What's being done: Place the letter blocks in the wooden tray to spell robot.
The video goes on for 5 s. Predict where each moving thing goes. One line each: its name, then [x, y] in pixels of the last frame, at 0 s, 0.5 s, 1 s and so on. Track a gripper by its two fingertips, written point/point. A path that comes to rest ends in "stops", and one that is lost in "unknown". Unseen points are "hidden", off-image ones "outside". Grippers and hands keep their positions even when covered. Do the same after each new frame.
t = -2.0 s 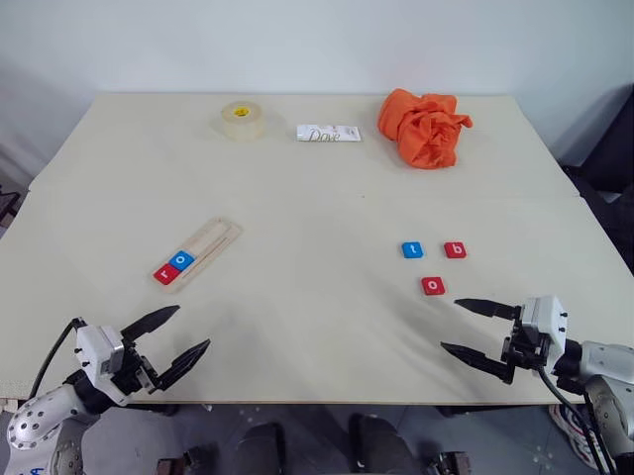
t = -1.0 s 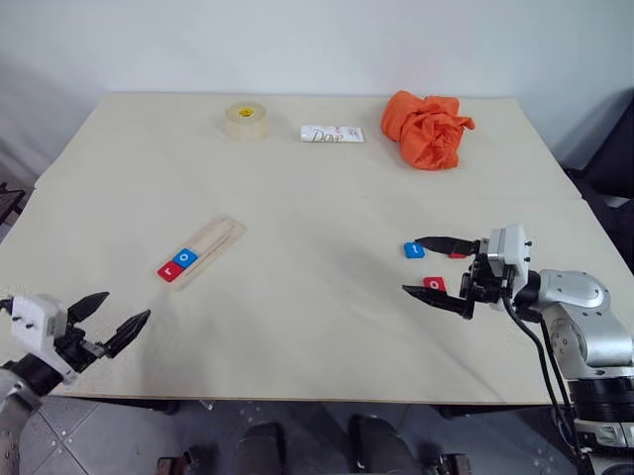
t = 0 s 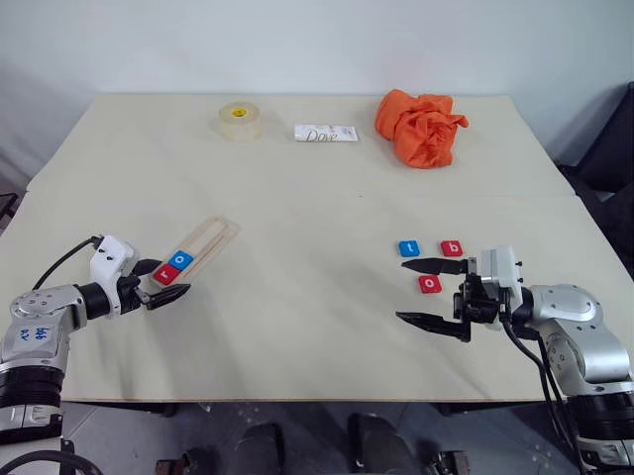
wooden tray: [196, 255] [205, 254] [268, 262] [307, 284] [345, 305] [353, 310] stops
red letter r block: [165, 274] [179, 268] [236, 273] [272, 288] [308, 302] [315, 305] stops
blue letter o block: [180, 260] [195, 256] [255, 264] [292, 282] [328, 300] [336, 304] stops
left gripper: [162, 262]/[191, 285] [167, 262]/[191, 284] [228, 262]/[244, 293] [266, 275]/[276, 309] [304, 287]/[309, 324] [298, 285]/[302, 325] [275, 277]/[281, 321] [253, 268]/[260, 317] [253, 272]/[259, 321] [257, 274]/[263, 324] [261, 277]/[268, 326]
right gripper: [401, 264]/[395, 314] [403, 264]/[397, 314] [411, 268]/[406, 318] [426, 269]/[417, 318] [442, 269]/[429, 319] [452, 271]/[433, 312] [464, 278]/[437, 307] [475, 284]/[441, 301] [485, 287]/[449, 300] [487, 252]/[450, 261] [458, 237]/[422, 242]

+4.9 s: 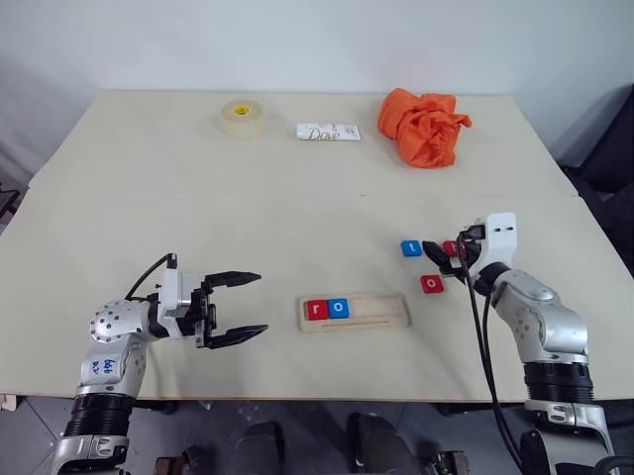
red letter b block: [453, 248] [451, 246] [451, 246] [453, 245] [449, 284] [441, 309] [438, 313] [437, 313] [437, 313] [421, 304] [400, 293]
left gripper: [262, 276]/[268, 326] [259, 280]/[266, 330] [260, 278]/[267, 328] [255, 286]/[261, 336] [253, 285]/[256, 335] [253, 285]/[256, 334] [259, 282]/[263, 331] [266, 278]/[270, 328] [266, 282]/[272, 332] [264, 281]/[271, 331] [262, 279]/[269, 328]
right gripper: [459, 237]/[422, 241] [456, 238]/[424, 246] [451, 236]/[426, 243] [459, 237]/[439, 244] [457, 283]/[437, 282] [452, 309]/[430, 308] [448, 302]/[427, 320] [444, 289]/[426, 330] [437, 294]/[433, 335] [420, 289]/[420, 322] [401, 282]/[402, 305]

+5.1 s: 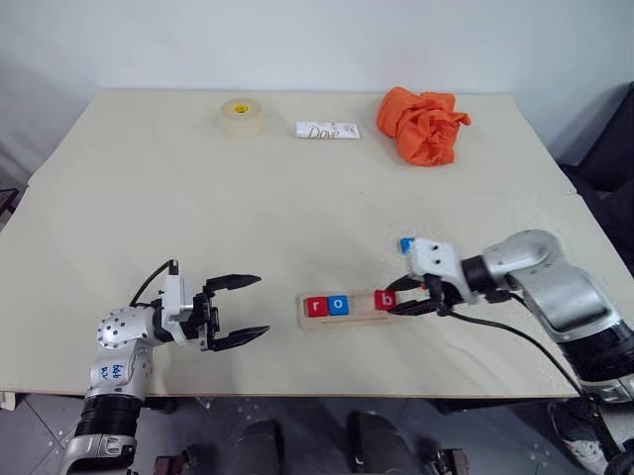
red letter b block: [385, 300] [369, 303] [361, 301] [356, 304] stops
left gripper: [262, 278]/[270, 327] [257, 285]/[266, 334] [256, 285]/[266, 334] [255, 283]/[267, 331] [255, 280]/[267, 328] [254, 278]/[265, 325] [254, 276]/[263, 323] [251, 276]/[260, 323] [249, 274]/[258, 322] [249, 277]/[258, 323] [251, 279]/[259, 327]
right gripper: [386, 288]/[387, 311] [371, 290]/[372, 313] [362, 288]/[365, 311] [354, 289]/[359, 315] [373, 288]/[373, 320] [428, 292]/[415, 325] [482, 296]/[457, 330] [469, 284]/[439, 308] [456, 271]/[419, 284] [443, 274]/[412, 281] [443, 285]/[418, 287]

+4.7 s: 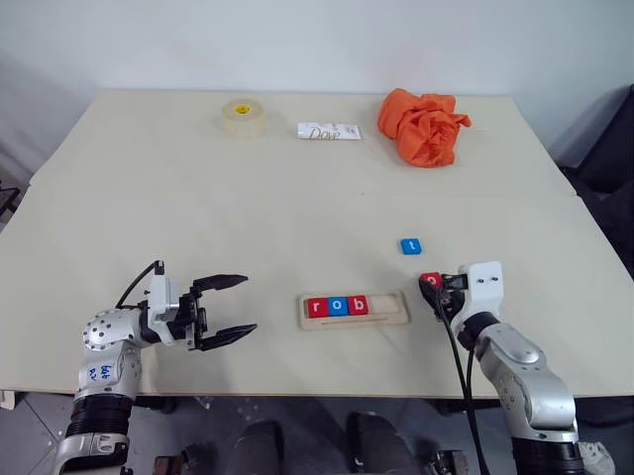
red letter o block: [432, 281] [429, 298] [427, 313] [427, 313] [428, 314] [426, 308] [421, 295] [397, 295] [378, 303] [373, 302] [372, 303]
left gripper: [248, 278]/[258, 325] [253, 280]/[260, 328] [258, 283]/[262, 332] [258, 285]/[264, 334] [258, 288]/[267, 336] [257, 286]/[267, 335] [254, 283]/[267, 331] [254, 281]/[267, 329] [254, 284]/[266, 332] [254, 285]/[266, 334] [254, 281]/[266, 329]
right gripper: [442, 277]/[419, 279] [445, 290]/[417, 292] [453, 298]/[412, 301] [438, 297]/[418, 316] [424, 295]/[424, 332] [418, 292]/[425, 327] [420, 284]/[422, 307] [397, 284]/[400, 307] [378, 292]/[380, 314] [371, 289]/[375, 314] [369, 282]/[374, 323]

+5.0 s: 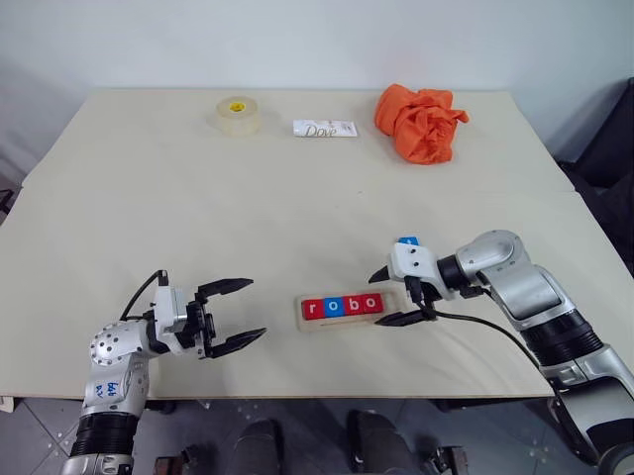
blue letter t block: [409, 246] [409, 246] [409, 246] [409, 246] [409, 246] [411, 246] [423, 259] [438, 286] [440, 297] stops
left gripper: [254, 281]/[266, 329] [253, 274]/[265, 322] [255, 268]/[266, 316] [256, 270]/[266, 318] [251, 276]/[262, 324] [253, 272]/[263, 320] [257, 272]/[265, 320] [261, 273]/[267, 322] [266, 275]/[271, 322] [268, 276]/[274, 323] [268, 280]/[276, 327]
right gripper: [369, 282]/[374, 323] [434, 259]/[418, 289] [463, 241]/[432, 263] [434, 234]/[404, 249] [412, 236]/[388, 244] [413, 241]/[394, 248] [426, 259]/[413, 262] [444, 287]/[423, 285] [449, 293]/[415, 292] [447, 279]/[423, 310] [440, 287]/[433, 316]

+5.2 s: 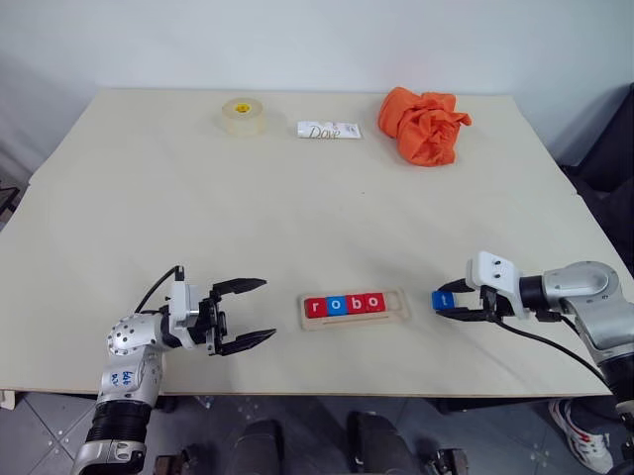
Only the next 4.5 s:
blue letter t block: [443, 300] [418, 297] [397, 297] [388, 300] [386, 298] stops
right gripper: [438, 289]/[435, 312] [414, 286]/[412, 308] [394, 286]/[393, 308] [383, 289]/[384, 313] [379, 286]/[381, 322] [387, 278]/[388, 313] [398, 291]/[398, 300] [393, 294]/[394, 298] [390, 293]/[392, 297] [385, 294]/[385, 298]

